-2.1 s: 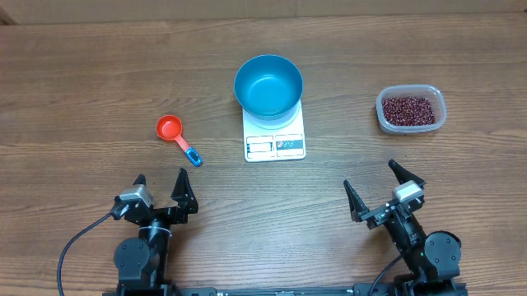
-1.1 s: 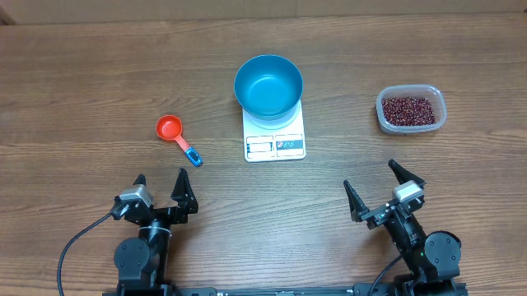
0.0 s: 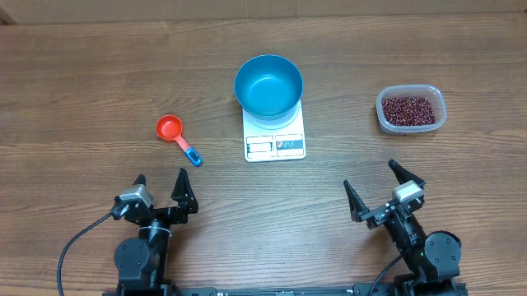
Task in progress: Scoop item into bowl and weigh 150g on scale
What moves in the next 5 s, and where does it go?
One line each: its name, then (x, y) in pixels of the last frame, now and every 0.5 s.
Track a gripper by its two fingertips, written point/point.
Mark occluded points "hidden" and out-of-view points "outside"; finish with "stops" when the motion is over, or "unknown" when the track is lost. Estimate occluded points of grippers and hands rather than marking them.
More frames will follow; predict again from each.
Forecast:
robot's left gripper: (145, 176)/(183, 170) (153, 181)/(190, 175) (137, 159)/(177, 143) (149, 149)/(186, 133) (156, 148)/(191, 132) (148, 160)/(183, 139) (156, 163)/(185, 138) (167, 153)/(193, 130) (172, 153)/(192, 132) (176, 149)/(192, 132) (178, 145)/(191, 132)

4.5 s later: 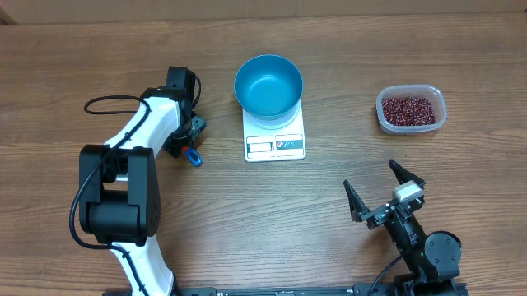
red measuring scoop with blue handle: (176, 137) (176, 137) (179, 136) (180, 135) (183, 130) (202, 110) (233, 128) (248, 133) stops
robot's left gripper: (176, 149)/(192, 132) (178, 145)/(191, 132) (180, 143)/(189, 134) (183, 142)/(186, 138) (186, 145)/(189, 142) (211, 111)/(215, 107) (242, 133)/(245, 130) (256, 139)/(259, 135) stops
robot's right gripper: (348, 181)/(389, 162) (348, 181)/(389, 162) (348, 181)/(388, 162) (348, 181)/(389, 162) (348, 181)/(389, 162) (348, 181)/(388, 162) (339, 190)/(358, 177) (344, 188)/(350, 181) (334, 187)/(345, 179) (295, 161)/(315, 151) (263, 143)/(273, 138)

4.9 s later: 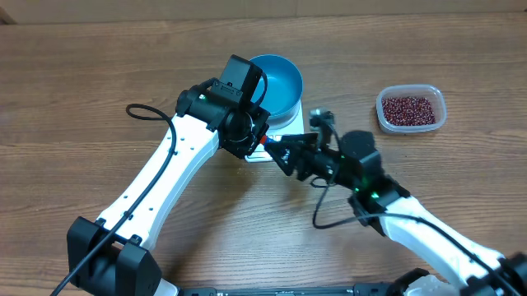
red measuring scoop with blue handle: (249, 133) (249, 133) (263, 135) (328, 138) (374, 143) (389, 147) stops
robot's left gripper: (258, 139)/(261, 134) (259, 138)/(261, 134) (250, 143)/(273, 119) (235, 111)/(281, 102) (271, 107)/(271, 107) (275, 136)/(275, 136) (277, 142)/(278, 142) stops
robot's right gripper: (266, 144)/(279, 139) (265, 139)/(266, 138) (278, 142)/(278, 142) (338, 145)/(338, 145) (379, 156)/(379, 156) (392, 158)/(392, 158) stops

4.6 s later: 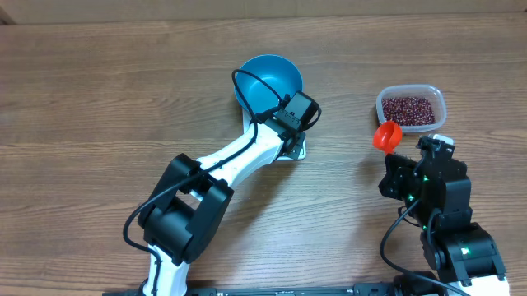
red measuring scoop with blue handle: (390, 148) (390, 148) (390, 149) (390, 149) (390, 150) (390, 150) (389, 150) (391, 140) (411, 95) hidden hidden
robot's left gripper: (280, 140)/(280, 140) (280, 141)/(280, 141) (280, 143)/(280, 143) (280, 146)/(281, 146) (271, 143)/(271, 143) (238, 144)/(242, 145) (220, 138)/(263, 149) stops
robot's right gripper: (391, 158)/(391, 158) (391, 159)/(391, 159) (391, 160)/(391, 160) (391, 160)/(391, 160) (391, 161)/(391, 161) (391, 161)/(391, 161) (390, 161)/(390, 161) (395, 149)/(395, 149) (414, 105)/(414, 105) (418, 91)/(418, 91) (430, 98)/(430, 98)

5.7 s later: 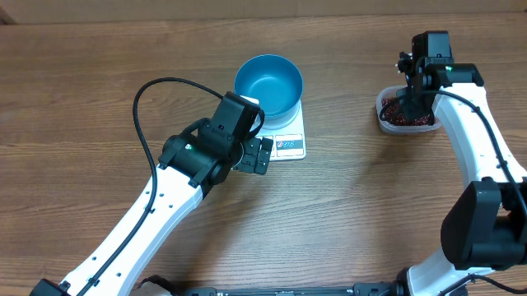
robot's right gripper: (423, 104)/(423, 104) (419, 108)/(419, 108) (409, 112)/(409, 112) (400, 117)/(400, 117) (399, 119)/(399, 119) (405, 118)/(405, 118) (402, 119)/(402, 119) (404, 120)/(404, 120) (407, 123)/(407, 123) (418, 122)/(418, 122) (422, 120)/(422, 120)

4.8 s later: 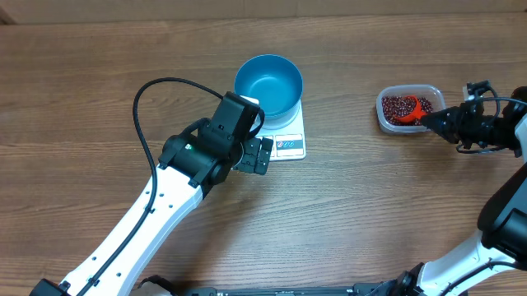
red measuring scoop with blue handle: (417, 113) (423, 111) (428, 109) (422, 106) (401, 99) (352, 88) (309, 82) (289, 82) stops
robot's right gripper: (422, 121)/(422, 121) (433, 122)/(433, 122) (435, 119)/(435, 119) (433, 118)/(433, 118) (406, 110)/(406, 110) (358, 101)/(358, 101) (316, 85)/(316, 85) (293, 91)/(293, 91) (290, 93)/(290, 93) (293, 92)/(293, 92) (296, 90)/(296, 90)

